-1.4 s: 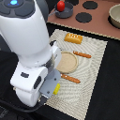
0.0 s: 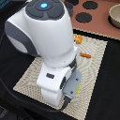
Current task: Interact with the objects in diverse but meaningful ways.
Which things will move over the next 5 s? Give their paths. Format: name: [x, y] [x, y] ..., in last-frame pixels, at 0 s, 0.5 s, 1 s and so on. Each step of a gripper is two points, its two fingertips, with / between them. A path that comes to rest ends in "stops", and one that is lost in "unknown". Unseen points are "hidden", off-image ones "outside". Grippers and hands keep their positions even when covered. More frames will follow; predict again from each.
yellow butter box: [69, 88] hidden hidden hidden [76, 50] [79, 43] [76, 40] [72, 38] [74, 41] [74, 45] [74, 46]
gripper: [66, 88]/[69, 81] [72, 80]/[74, 73] [71, 72]/[74, 65] [73, 64]/[75, 58] [77, 54]/[78, 48] [81, 45]/[82, 39] [77, 40]/[77, 35] [74, 40]/[74, 35] [75, 40]/[75, 36] [76, 43]/[76, 33] [79, 43]/[80, 31]

